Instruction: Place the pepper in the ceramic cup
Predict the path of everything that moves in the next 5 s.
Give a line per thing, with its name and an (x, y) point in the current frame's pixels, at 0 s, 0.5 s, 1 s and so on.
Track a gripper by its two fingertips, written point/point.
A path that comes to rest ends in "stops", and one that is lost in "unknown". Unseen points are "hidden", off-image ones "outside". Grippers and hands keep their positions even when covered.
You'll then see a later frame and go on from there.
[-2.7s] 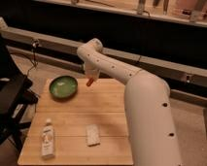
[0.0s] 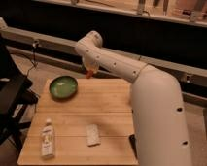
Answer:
red pepper: (90, 73) (95, 72) (100, 71) (106, 72) (110, 72) (115, 73) (120, 74) (123, 76) (126, 77) (128, 78) (131, 80)
robot's right gripper: (95, 72)/(94, 71) (100, 70)/(99, 69) (104, 69)/(103, 68) (111, 70)/(110, 69) (117, 71)/(116, 70) (121, 72)/(120, 71) (124, 73)/(123, 72) (127, 74)/(126, 74) (131, 76)/(130, 75) (134, 77)/(133, 76) (136, 79)/(135, 78)

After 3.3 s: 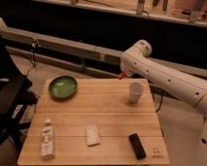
red pepper: (122, 75) (125, 77) (127, 78) (130, 79) (132, 80) (133, 81) (133, 81) (133, 81) (134, 81) stops
robot's right gripper: (127, 74)/(126, 73) (129, 76)/(129, 75) (132, 77)/(132, 76) (136, 78)/(135, 77) (137, 79)/(136, 78) (138, 80)/(137, 79) (138, 80)/(138, 79) (139, 80)/(138, 79) (139, 80)/(138, 79) (141, 83)/(135, 77) (143, 84)/(135, 76)

